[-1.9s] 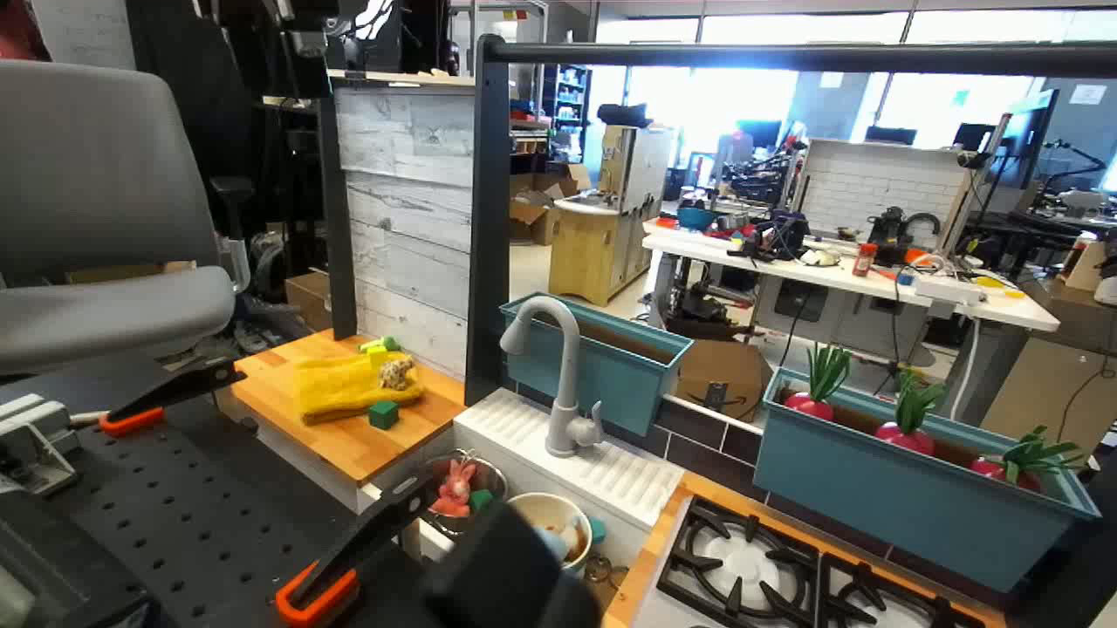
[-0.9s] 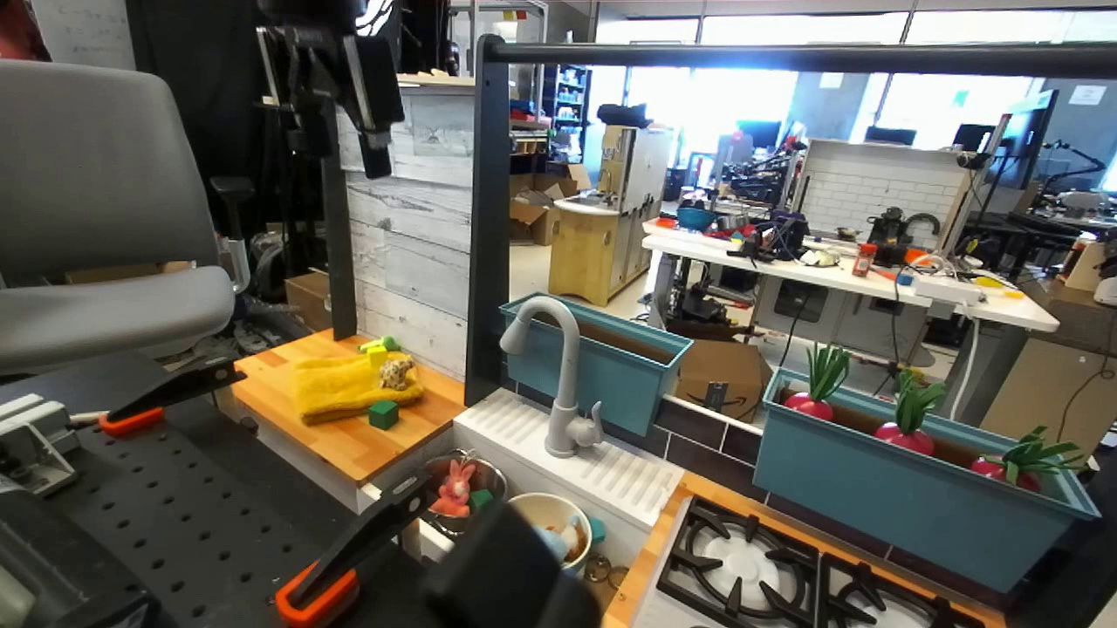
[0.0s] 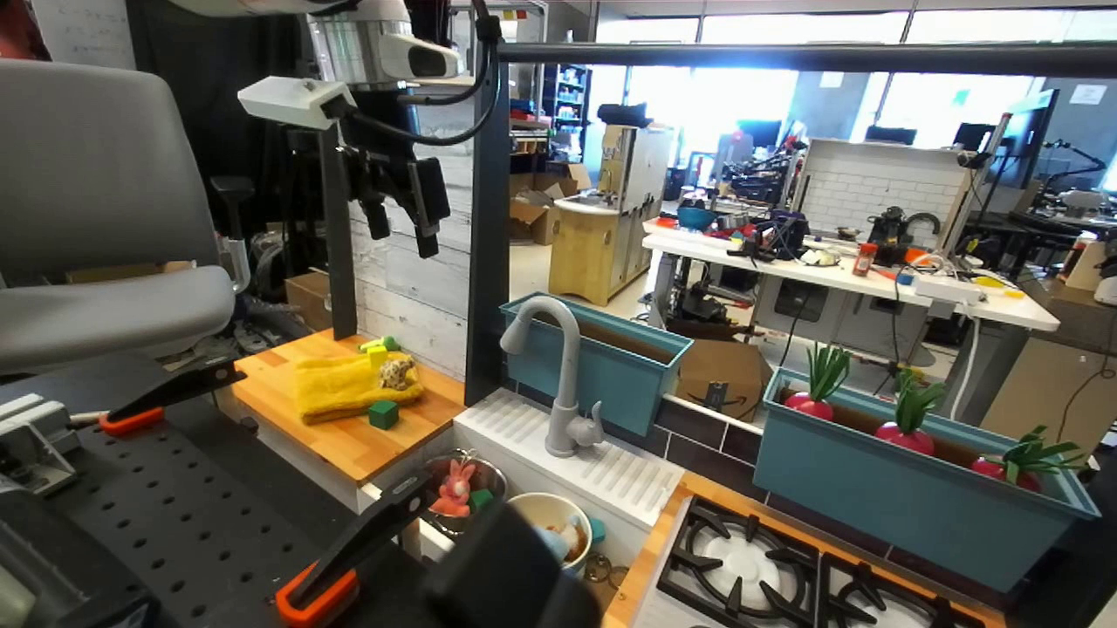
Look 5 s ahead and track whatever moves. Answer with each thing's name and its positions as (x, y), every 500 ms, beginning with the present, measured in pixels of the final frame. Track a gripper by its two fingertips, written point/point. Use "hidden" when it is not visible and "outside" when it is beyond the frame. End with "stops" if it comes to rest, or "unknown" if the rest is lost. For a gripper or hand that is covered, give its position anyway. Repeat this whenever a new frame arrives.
spotted plush toy: (396, 373) (396, 373) (396, 373) (393, 370) (391, 354) (388, 356) (406, 432) (445, 475) (485, 485) (477, 490) (477, 490)
gripper: (430, 255)/(385, 239) (420, 310)/(391, 290) (400, 361)/(377, 341) (403, 371)/(390, 358) (404, 354)/(403, 352) (409, 338)/(408, 337) (420, 435)/(420, 434) (457, 468)/(456, 466) (487, 442)/(483, 433) (457, 352)/(451, 326) (415, 329)/(406, 302)

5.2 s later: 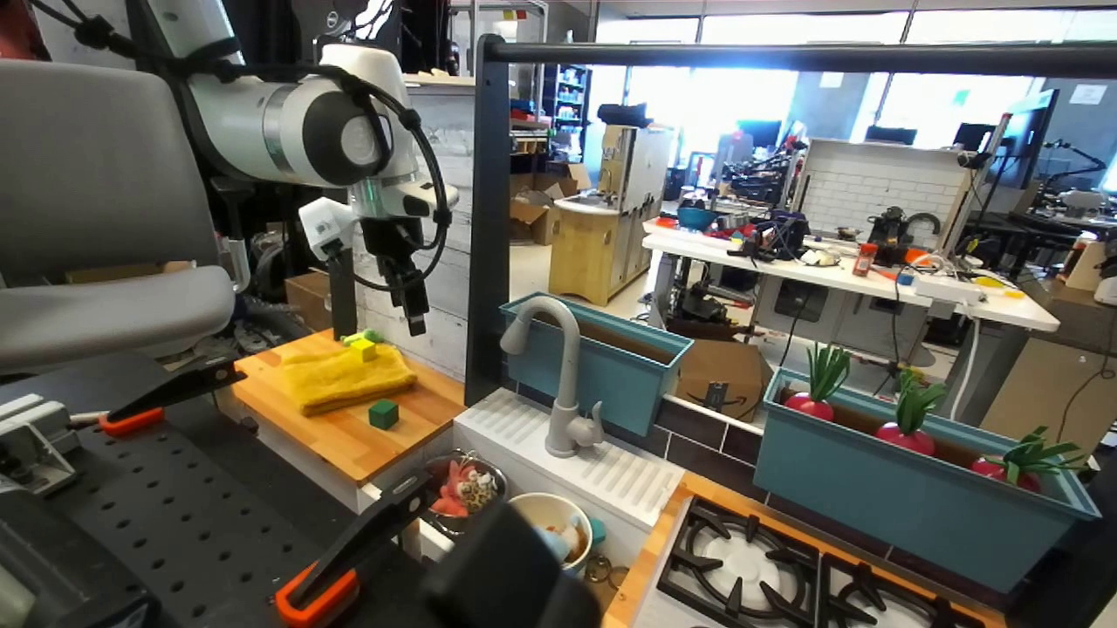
green block: (382, 413) (382, 413) (382, 413) (382, 413) (382, 413) (382, 413) (382, 413) (388, 415) (401, 398) (455, 436) (513, 494)
gripper: (418, 334)/(401, 308) (446, 338)/(407, 315) (446, 343)/(401, 320) (399, 360)/(353, 339) (383, 391)/(338, 372) (395, 396)/(348, 380) (391, 412)/(357, 399) (393, 428)/(376, 421) (402, 404)/(387, 395) (448, 447)/(432, 437) (520, 547)/(505, 531)

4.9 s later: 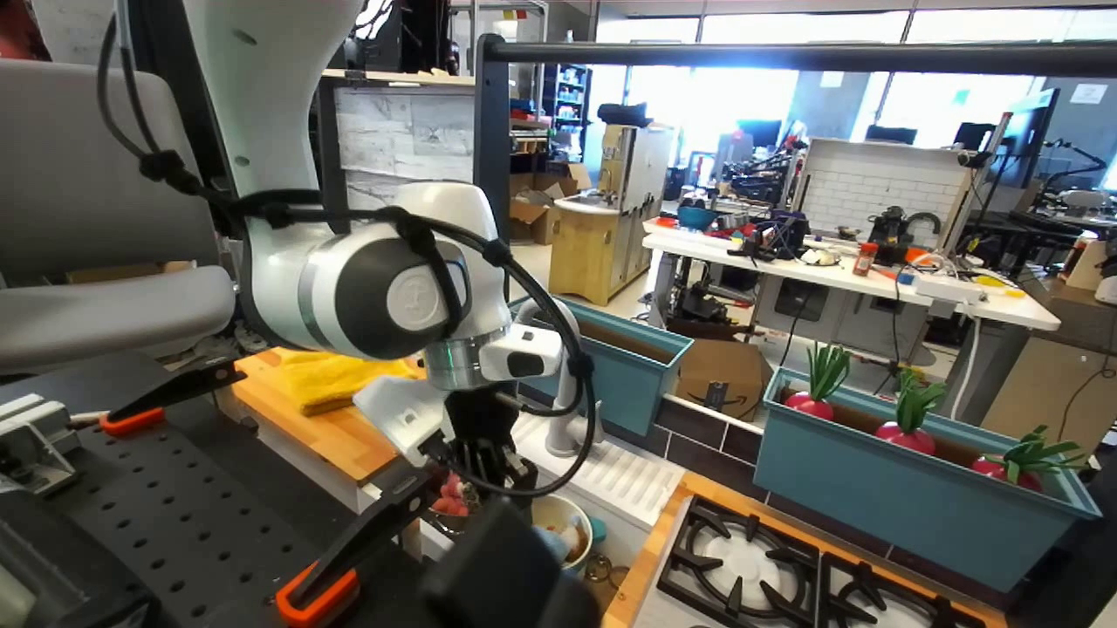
gripper: (509, 532)/(493, 518) (533, 544)/(518, 521) (511, 449)/(488, 408) (451, 289)/(420, 257) (432, 278)/(400, 245) (378, 292)/(340, 265) (393, 339)/(356, 316) (397, 338)/(366, 314) (369, 349)/(339, 324) (364, 361)/(334, 337) (368, 366)/(348, 350)

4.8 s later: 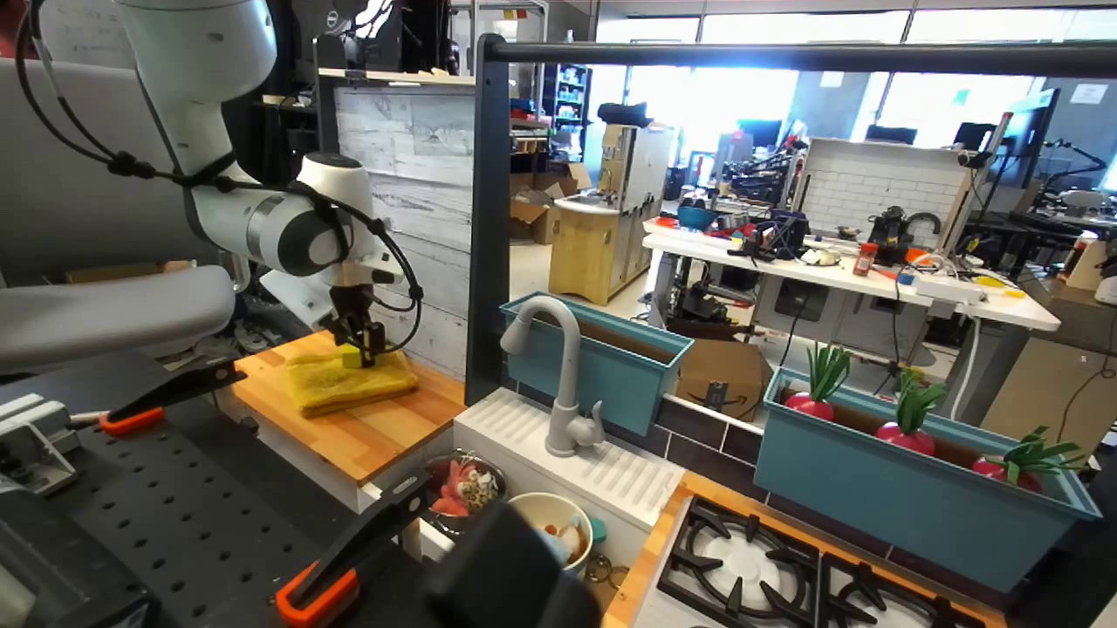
yellow block: (351, 356) (347, 353) (346, 352) (346, 352) (346, 352) (346, 350) (347, 340) (377, 380) (411, 428) (445, 499) (457, 513)
gripper: (368, 366)/(342, 345) (363, 357)/(354, 350) (367, 332)/(365, 330) (364, 347)/(345, 332) (356, 351)/(326, 328) (347, 359)/(333, 348) (349, 353)/(337, 343) (346, 327)/(333, 318) (399, 423)/(388, 412) (446, 463)/(432, 447) (452, 376)/(422, 348)

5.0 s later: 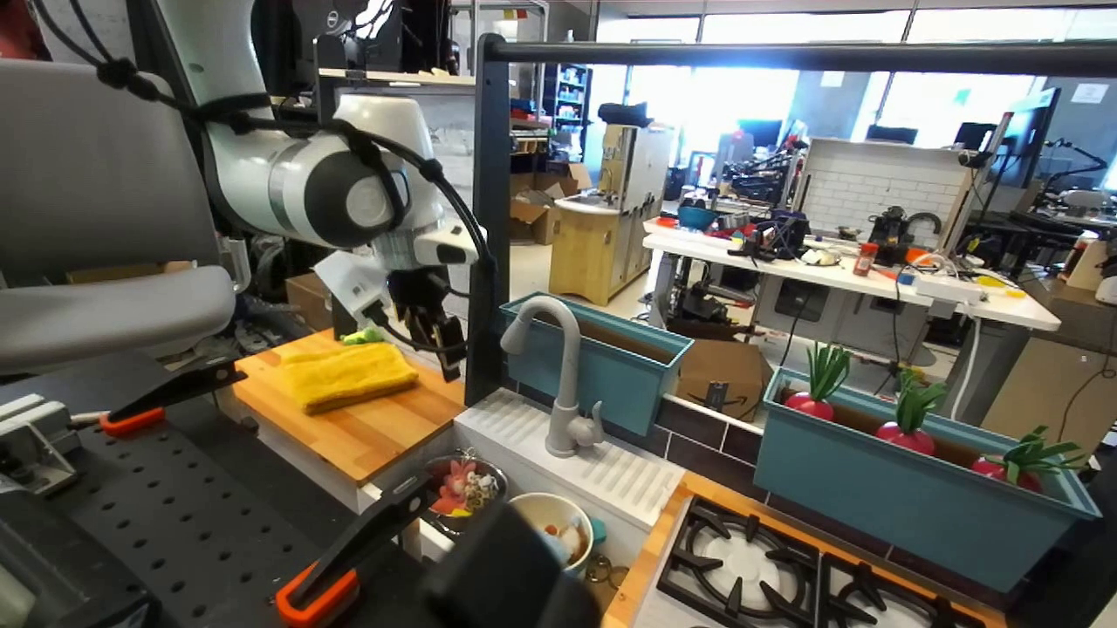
green plush toy: (361, 338) (361, 338) (361, 338) (361, 338) (361, 338) (361, 338) (361, 338) (358, 337) (356, 328) (425, 384) (458, 422)
gripper: (452, 376)/(422, 348) (424, 281)/(387, 261) (416, 301)/(379, 281) (391, 316)/(355, 300) (401, 332)/(380, 323) (387, 328)/(357, 314) (372, 340)/(357, 332) (365, 338)/(362, 336) (366, 330)/(363, 328) (432, 379)/(429, 378) (467, 410)/(460, 406)

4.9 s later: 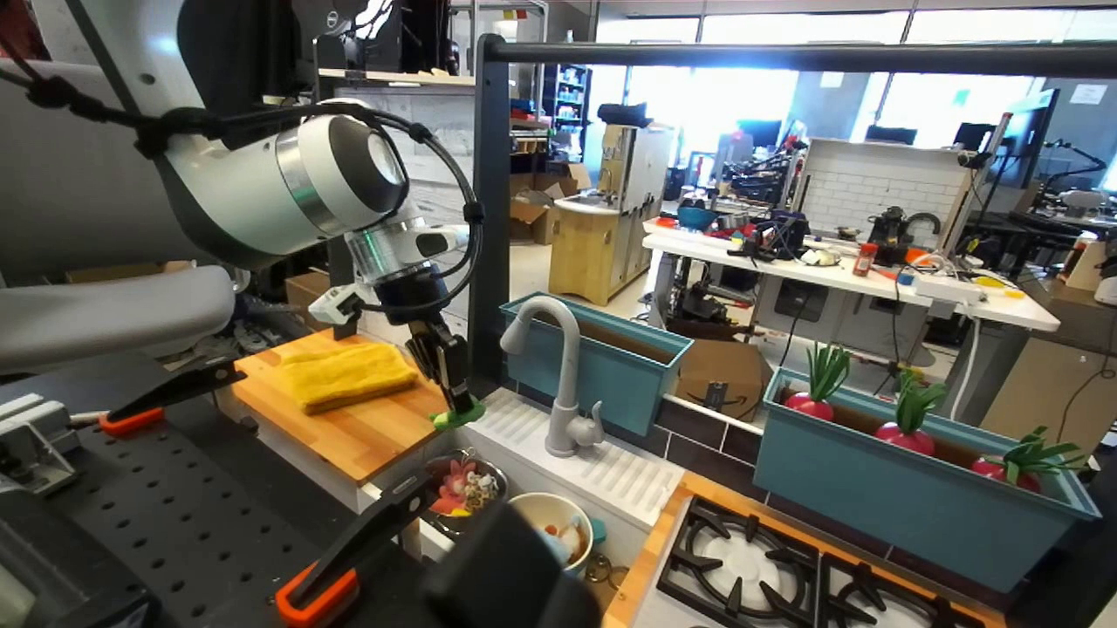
green plush toy: (457, 415) (465, 463) (466, 473) stops
folded yellow towel: (346, 377) (346, 377) (346, 377) (346, 377) (346, 377) (337, 378) (302, 380) (316, 387) (348, 399) (321, 380) (330, 384)
gripper: (466, 409)/(461, 407) (461, 377)/(447, 361) (399, 316)/(376, 292) (358, 337)/(327, 317) (348, 368)/(316, 349) (352, 386)/(323, 365) (306, 401)/(277, 375) (321, 411)/(291, 395) (366, 430)/(338, 413) (312, 393)/(285, 375) (341, 408)/(315, 395)

